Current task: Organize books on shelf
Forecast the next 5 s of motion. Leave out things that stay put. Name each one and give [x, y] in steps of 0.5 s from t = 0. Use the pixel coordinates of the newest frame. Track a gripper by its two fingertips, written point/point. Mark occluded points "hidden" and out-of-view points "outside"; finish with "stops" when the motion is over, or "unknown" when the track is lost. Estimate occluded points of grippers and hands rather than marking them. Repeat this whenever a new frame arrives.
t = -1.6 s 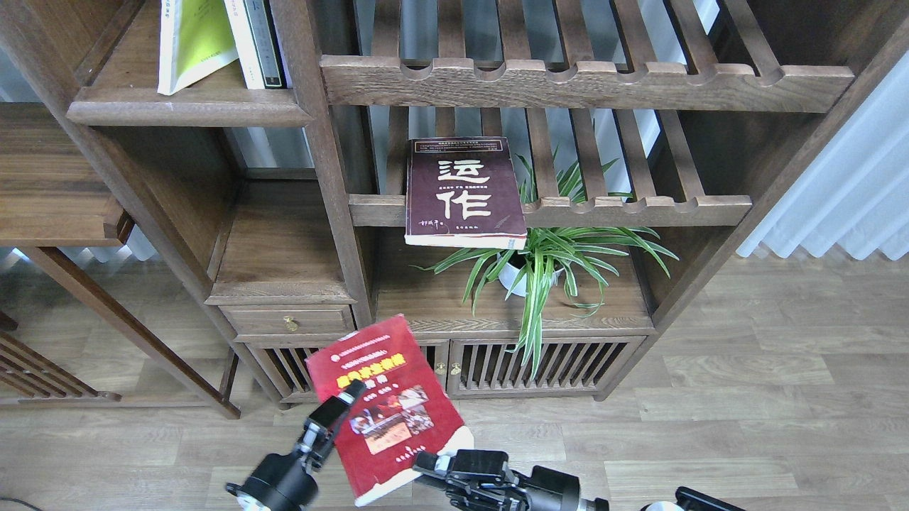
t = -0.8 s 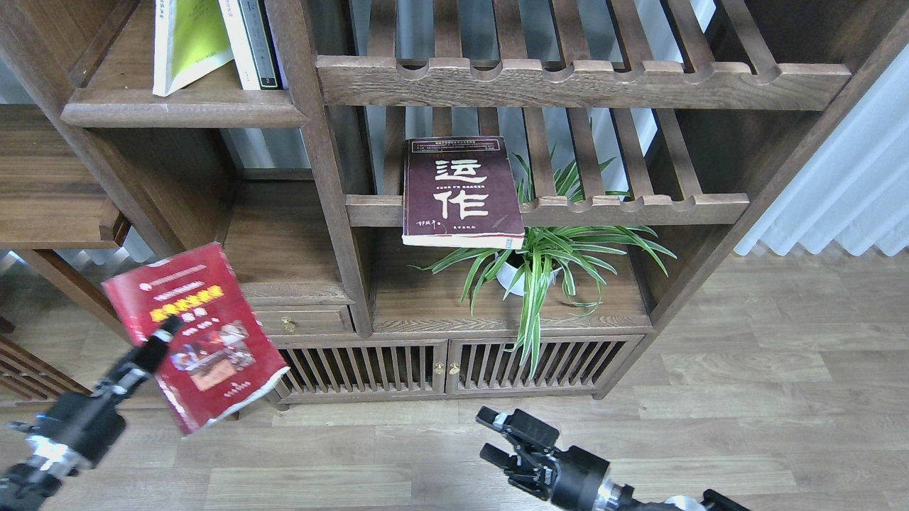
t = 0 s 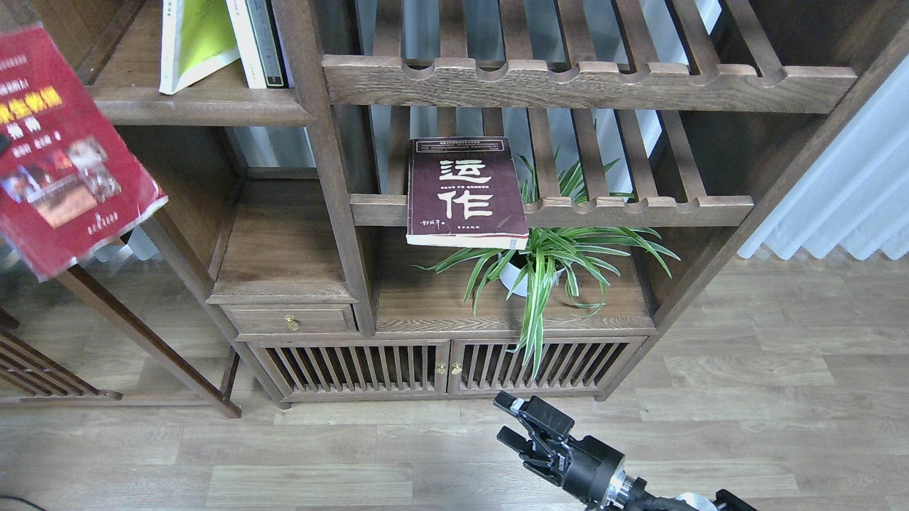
red book: [53, 150] [44, 87] [46, 36] [40, 15] [53, 10] [99, 10] hidden hidden [191, 7] [199, 18] [201, 31]
green and white book: [196, 40] [196, 40] [196, 40] [196, 40] [197, 40] [199, 40] [206, 40] [217, 40] [218, 41] [226, 43] [232, 44]
robot's left gripper: [6, 139]/[11, 142] outside outside outside outside outside outside outside outside outside outside
robot's right gripper: [516, 390]/[481, 433] [502, 372]/[468, 417] [485, 359]/[450, 404] [487, 368]/[452, 412] [485, 370]/[449, 415] [484, 371]/[448, 415] [479, 374]/[443, 418] [477, 379]/[440, 424] stops

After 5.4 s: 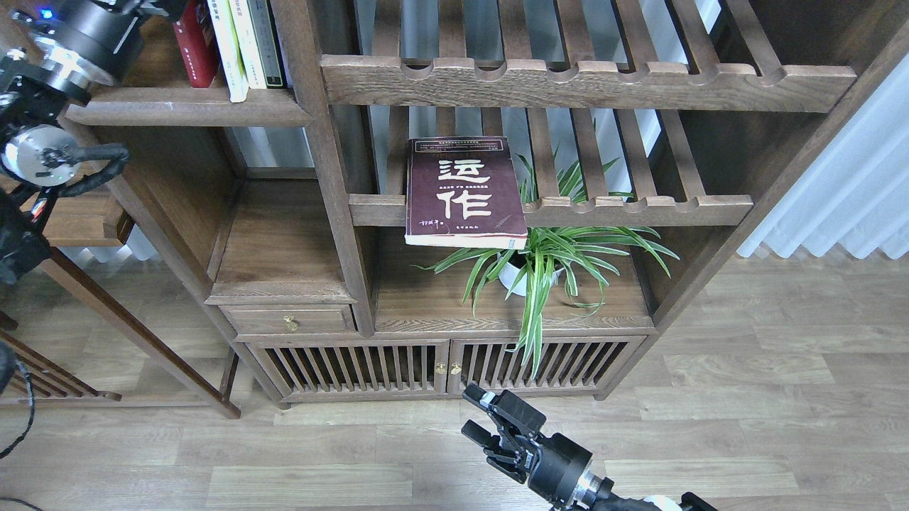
maroon book with large white characters: [464, 192] [464, 192] [464, 192] [464, 192] [464, 192] [464, 192] [464, 192] [464, 192] [464, 192] [464, 192] [418, 229]
robot's left gripper: outside outside outside/[189, 13] [111, 108]/[188, 138] [39, 229]/[131, 248] [16, 304]/[106, 316] [12, 287]/[103, 300] [6, 277]/[98, 290] outside/[88, 269] stops
robot's right gripper: [480, 383]/[443, 427] [480, 385]/[443, 428] [480, 354]/[439, 394] [484, 320]/[441, 357] [468, 285]/[426, 327] [469, 247]/[425, 288] [489, 233]/[445, 267] [488, 220]/[447, 251] [490, 222]/[453, 245] [476, 212]/[473, 214] [428, 250]/[425, 252]

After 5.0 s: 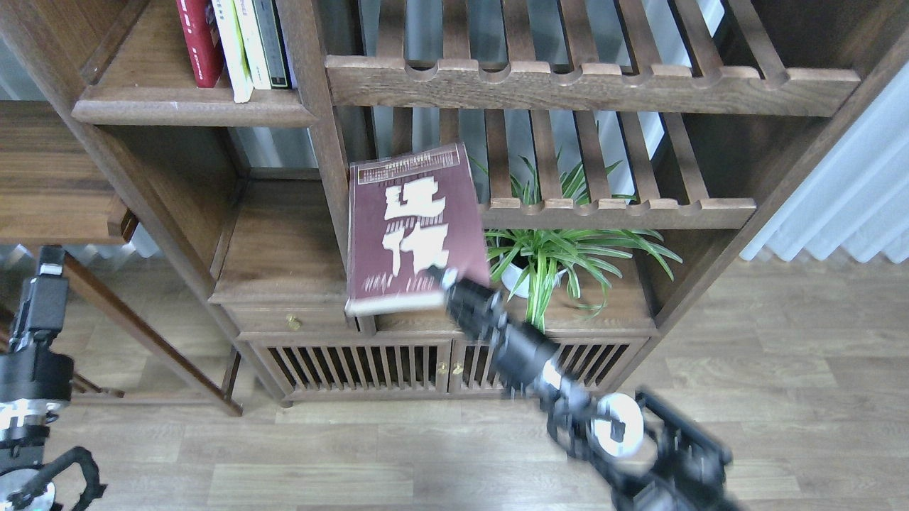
maroon book with large white characters: [416, 230] [407, 368] [386, 404] [378, 417] [377, 417] [378, 417] [387, 406] [412, 370] [425, 346] [419, 337] [438, 330]
robot's left gripper: [1, 251]/[93, 266] [63, 320]/[143, 334] [151, 373]/[221, 378] [219, 388]/[282, 405] [273, 390]/[329, 414] [310, 402]/[361, 428] [319, 393]/[371, 420] [290, 407]/[339, 445] [247, 343]/[298, 385] [213, 285]/[269, 326] [95, 214]/[169, 248]
robot's right gripper: [426, 256]/[424, 258] [418, 386]/[416, 388] [397, 432]/[395, 436] [390, 441]/[387, 445] [386, 445]/[384, 448] [385, 447]/[382, 451] [386, 443]/[384, 446] [435, 381]/[433, 384] [443, 368]/[440, 371] [427, 361]/[424, 365] [447, 352]/[443, 355]

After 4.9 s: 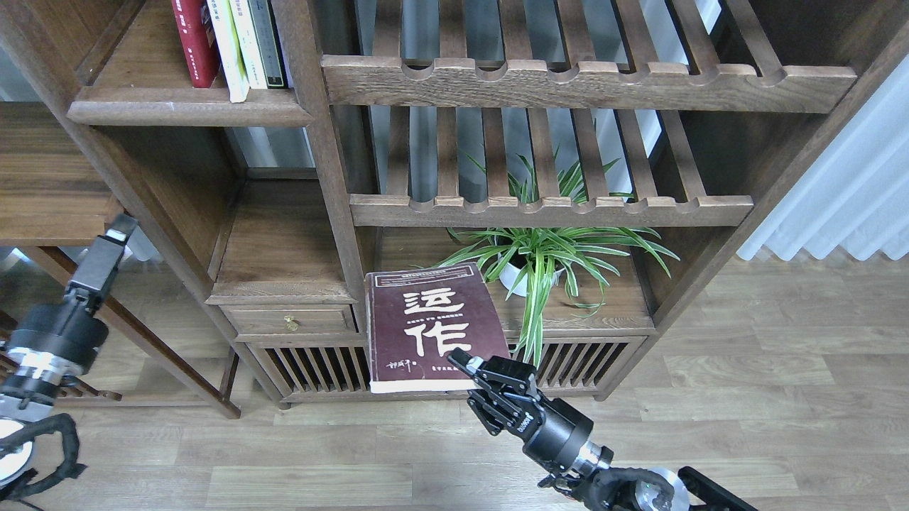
maroon book with large white characters: [436, 328] [446, 342] [446, 342] [454, 329] [422, 343] [402, 356] [413, 358] [423, 359] [362, 358] [259, 354] [121, 31]
robot's left gripper: [86, 214]/[160, 248] [118, 230]/[187, 265] [158, 208]/[230, 235] [259, 257]/[323, 273] [298, 309]/[353, 340] [343, 331]/[396, 362] [363, 321]/[416, 354] [381, 348]/[410, 369] [391, 352]/[395, 355] [298, 356]/[301, 359] [1, 92]/[7, 96]
robot's right gripper: [440, 351]/[436, 354] [457, 366]/[454, 369] [457, 365]/[454, 369] [466, 354]/[462, 358] [446, 354]/[442, 358] [413, 381]/[408, 386] [417, 388]/[413, 393] [434, 380]/[429, 386] [448, 376]/[421, 413] [512, 345]/[473, 384] [504, 346]/[466, 384]

